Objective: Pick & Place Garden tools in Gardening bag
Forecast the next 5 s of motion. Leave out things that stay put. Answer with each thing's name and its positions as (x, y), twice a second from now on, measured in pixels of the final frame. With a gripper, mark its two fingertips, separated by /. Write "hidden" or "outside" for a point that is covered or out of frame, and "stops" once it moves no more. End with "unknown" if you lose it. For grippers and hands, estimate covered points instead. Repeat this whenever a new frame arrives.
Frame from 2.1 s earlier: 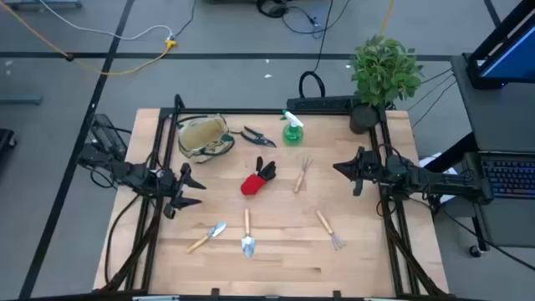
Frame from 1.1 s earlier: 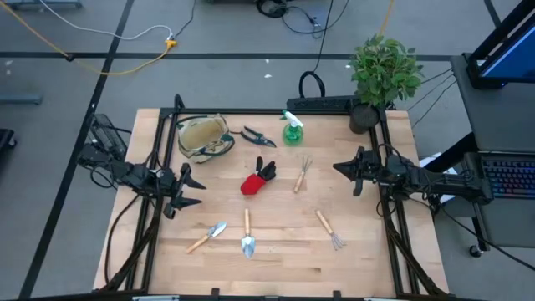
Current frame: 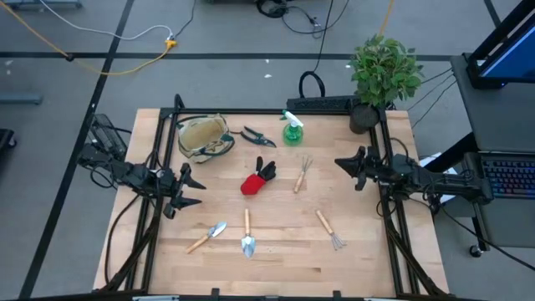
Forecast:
robot's left gripper: (206, 190)/(201, 203) (206, 180)/(204, 193) (200, 163)/(199, 174) (226, 163)/(231, 175) (259, 169)/(264, 179) (262, 165)/(274, 179) (260, 168)/(275, 183) (253, 172)/(268, 185) (252, 175)/(265, 189) (243, 176)/(257, 191) (244, 181)/(252, 188)
robot's right gripper: (335, 159)/(335, 159) (342, 144)/(342, 144) stops

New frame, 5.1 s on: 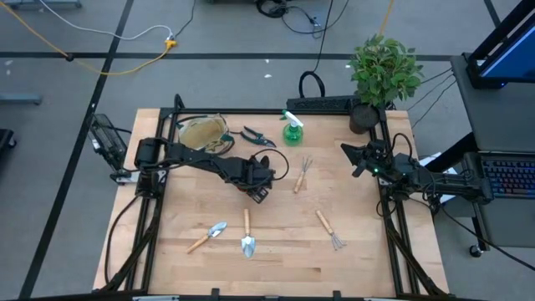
red and black gardening gloves: (257, 171) (238, 139) (221, 114) (209, 117) (204, 117) (206, 119) (208, 124) (211, 130) hidden hidden hidden
robot's left gripper: (245, 183)/(250, 187) (253, 159)/(256, 161) (206, 131)/(209, 133) (200, 133)/(202, 134) (201, 132)/(204, 133) (199, 130)/(202, 132) (194, 127)/(204, 133) (192, 126)/(205, 134) (209, 121)/(219, 129) (246, 123)/(254, 134) (233, 125)/(240, 136)
robot's right gripper: (341, 145)/(341, 145) (341, 145)/(341, 145) (341, 145)/(341, 145) (341, 145)/(341, 145) (341, 145)/(341, 145) (341, 145)/(341, 145) (341, 145)/(341, 145) (341, 145)/(341, 145) (341, 144)/(341, 144) (343, 142)/(343, 142) (324, 141)/(324, 141)

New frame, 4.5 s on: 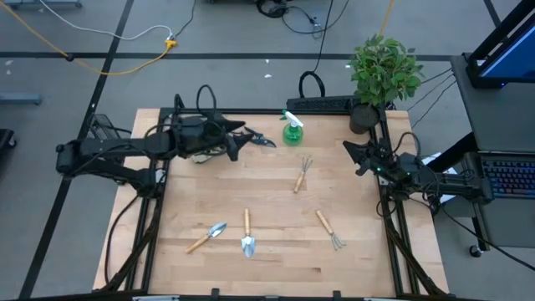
green spray bottle: (293, 130) (293, 130) (293, 130) (293, 130) (293, 130) (293, 130) (292, 130) (290, 131) (284, 133) (277, 146) (272, 150)
robot's left gripper: (246, 123)/(254, 134) (233, 125)/(240, 136) (215, 126)/(223, 136) (215, 126)/(223, 137) (215, 126)/(223, 137) (215, 126)/(223, 137) (216, 128)/(223, 138) (224, 134)/(231, 145) (252, 141)/(258, 153) (266, 141)/(273, 157) (275, 141)/(285, 156)
robot's right gripper: (343, 142)/(343, 142) (324, 141)/(324, 141) (303, 136)/(308, 128) (294, 131)/(301, 120) (290, 129)/(297, 119) (291, 125)/(295, 119) (294, 122)/(295, 121) (291, 124)/(293, 122) (297, 126)/(298, 124) (292, 138)/(293, 136) (287, 144)/(287, 142)

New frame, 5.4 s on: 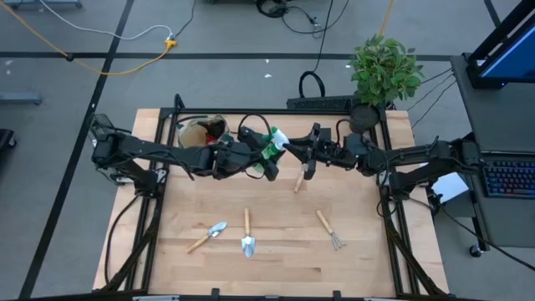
green spray bottle: (268, 151) (266, 153) (255, 145) (211, 140) (254, 217) (272, 230) stops
robot's left gripper: (275, 138)/(286, 151) (275, 142)/(283, 152) (257, 133)/(267, 142) (199, 117)/(210, 121) (197, 120)/(201, 121) (201, 126)/(205, 128) (201, 127)/(205, 129) (201, 127)/(205, 129) (201, 128)/(206, 130) (203, 140)/(207, 143) (197, 152)/(201, 155)
robot's right gripper: (282, 146)/(282, 144) (281, 148)/(282, 145) (283, 145)/(284, 138) (282, 147)/(285, 138) (282, 145)/(285, 137) (282, 146)/(285, 138) (282, 147)/(285, 138) (282, 149)/(284, 140) (281, 151)/(284, 142) (281, 171)/(281, 161) (284, 193)/(282, 183)

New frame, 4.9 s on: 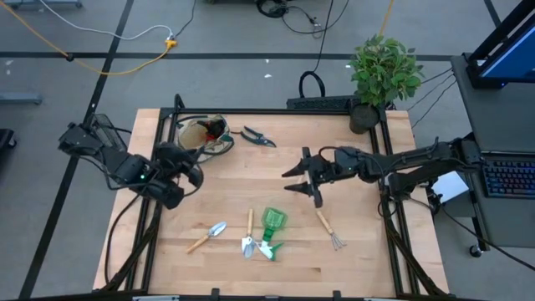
green spray bottle: (272, 231) (272, 231) (272, 231) (272, 231) (272, 231) (272, 231) (276, 226) (278, 222) (279, 222) (272, 218) (260, 211)
robot's left gripper: (198, 150)/(202, 152) (196, 160)/(199, 163) (196, 168)/(198, 171) (195, 171)/(198, 174) (196, 171)/(198, 174) (196, 172)/(198, 175) stops
robot's right gripper: (283, 189)/(281, 178) (277, 218)/(273, 207) (272, 243)/(266, 233) (272, 246)/(264, 238) (265, 244)/(257, 237) (271, 242)/(263, 236) (271, 236)/(263, 229) (277, 231)/(270, 224) (278, 231)/(273, 226) (269, 228)/(264, 222) (251, 224)/(248, 217)

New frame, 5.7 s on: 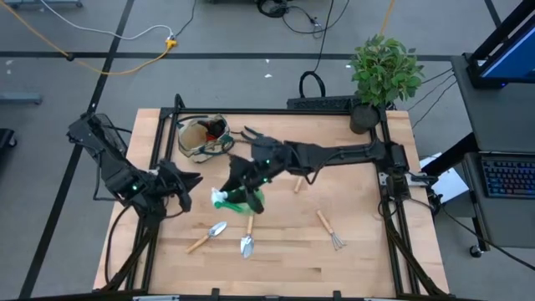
green spray bottle: (242, 201) (239, 193) (239, 184) (243, 177) (245, 176) (247, 175) (251, 175) (256, 179) (258, 181) stops
robot's left gripper: (201, 175)/(203, 178) (210, 169)/(213, 174) (224, 166)/(231, 176) (227, 161)/(234, 171) (233, 161)/(239, 172) (226, 165)/(231, 176) (218, 158)/(223, 170) (221, 157)/(226, 171) (230, 161)/(233, 174) (237, 168)/(237, 177) (240, 168)/(239, 179)
robot's right gripper: (221, 203)/(218, 196) (219, 190)/(215, 183) (221, 180)/(218, 174) (224, 174)/(221, 169) (226, 176)/(222, 171) (227, 169)/(224, 164) (233, 174)/(230, 170) (235, 177)/(232, 173) (235, 177)/(231, 173) (237, 180)/(234, 177) (238, 184)/(235, 181)

